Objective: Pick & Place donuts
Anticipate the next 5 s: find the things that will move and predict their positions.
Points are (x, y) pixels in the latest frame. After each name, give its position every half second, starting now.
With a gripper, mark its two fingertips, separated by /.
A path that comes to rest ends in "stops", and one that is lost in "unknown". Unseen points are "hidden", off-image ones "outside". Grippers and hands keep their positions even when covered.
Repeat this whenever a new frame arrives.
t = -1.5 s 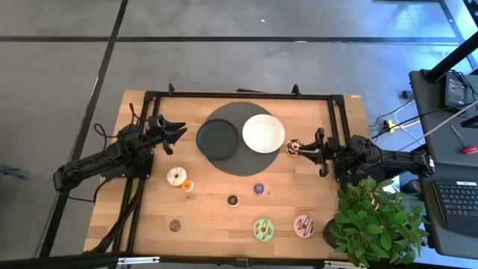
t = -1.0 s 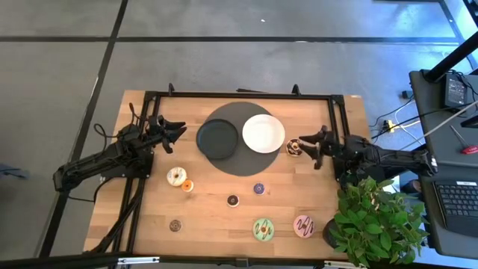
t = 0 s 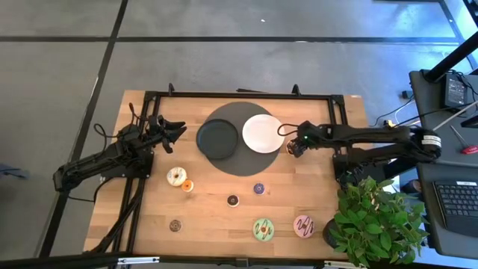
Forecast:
chocolate drizzled donut: (294, 147) (295, 147) (287, 140) (271, 130) (262, 126) stops
robot's left gripper: (185, 123)/(187, 127) (185, 123)/(187, 127) (185, 123)/(187, 127) (185, 122)/(186, 126) (184, 122)/(186, 125) (184, 122)/(186, 125) (184, 122)/(186, 125) (185, 123)/(187, 127) (187, 126)/(188, 131) (187, 129)/(187, 136) (197, 137)/(197, 147)
robot's right gripper: (296, 144)/(302, 140) (298, 145)/(302, 143) (291, 135)/(292, 134) (272, 122)/(273, 122) (264, 121)/(264, 120) (264, 122)/(265, 121) (264, 121)/(268, 117) (271, 136)/(275, 130) (285, 145)/(288, 139) (285, 142)/(288, 136) (285, 136)/(289, 130)

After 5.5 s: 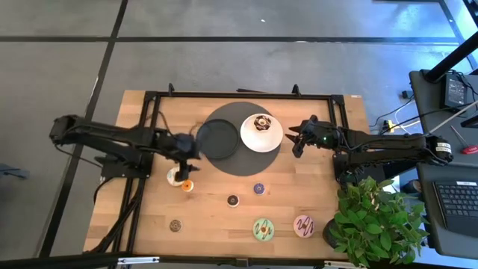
small orange donut: (187, 185) (187, 185) (187, 185) (187, 185) (189, 186) (190, 186) (190, 187) (194, 179) (203, 160) (213, 141) (216, 133)
robot's left gripper: (200, 162)/(199, 171) (198, 177)/(193, 186) (194, 178)/(189, 186) (192, 179)/(187, 186) (194, 182)/(193, 184) (195, 180)/(192, 183) (193, 182)/(191, 186) (193, 184)/(192, 185) (212, 149)/(212, 150) (216, 130)/(216, 130) (215, 133)/(215, 133)

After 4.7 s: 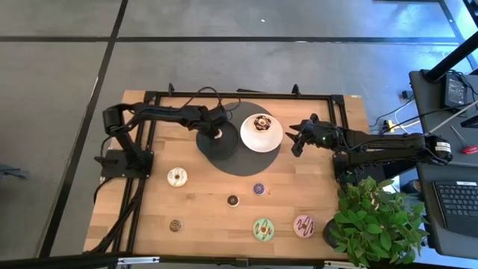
robot's left gripper: (215, 132)/(215, 133) (214, 132)/(215, 132) (213, 130)/(215, 134) (210, 126)/(212, 131) (186, 148)/(188, 152) (173, 166)/(176, 169) (174, 167)/(177, 170) (172, 168)/(178, 174) (171, 168)/(177, 174) (170, 169)/(176, 174) (173, 171)/(174, 173)

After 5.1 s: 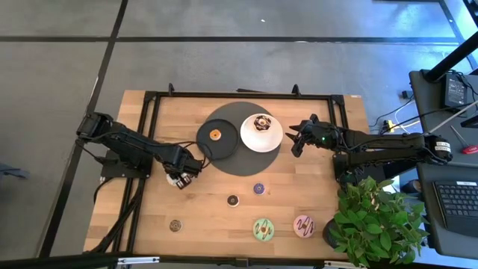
white sprinkled donut: (176, 176) (228, 148) (258, 139) (262, 138) stops
robot's left gripper: (174, 171)/(175, 172) (226, 141)/(226, 142) (256, 133)/(256, 133) (260, 134)/(260, 134) (259, 135)/(259, 136) (259, 136)/(259, 137) (259, 139)/(259, 140) (258, 138)/(259, 140) (257, 136)/(259, 140) (243, 129)/(244, 134) (256, 123)/(257, 128)
robot's right gripper: (286, 133)/(289, 128) (286, 133)/(289, 127) (286, 133)/(289, 127) (286, 133)/(289, 127) (286, 133)/(289, 127) (286, 133)/(289, 127) (286, 133)/(289, 127) (286, 133)/(289, 127) (284, 131)/(287, 124) (283, 142)/(284, 135) (289, 151)/(290, 145)

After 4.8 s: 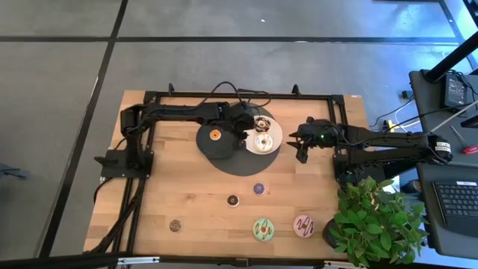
pink drizzled donut: (304, 226) (304, 226) (304, 226) (304, 226) (304, 226) (304, 226) (298, 217) (288, 199) (266, 156) (256, 136) (252, 129)
potted green plant: (376, 223) (376, 223) (376, 223) (373, 230) (369, 236) (363, 233) stops
robot's left gripper: (248, 129)/(249, 134) (266, 138)/(266, 144) (260, 160)/(259, 166) (230, 153)/(229, 159) (230, 154)/(229, 159) (230, 154)/(229, 160) (230, 154)/(229, 160) (230, 154)/(229, 160) stops
robot's right gripper: (287, 143)/(289, 137) (289, 153)/(290, 146) (298, 193)/(297, 185) (303, 221)/(303, 213) (303, 221)/(303, 213) (304, 220)/(304, 213) (304, 217)/(304, 216) (288, 190)/(288, 190) (269, 150)/(269, 150) (259, 123)/(259, 123) (255, 124)/(255, 124)

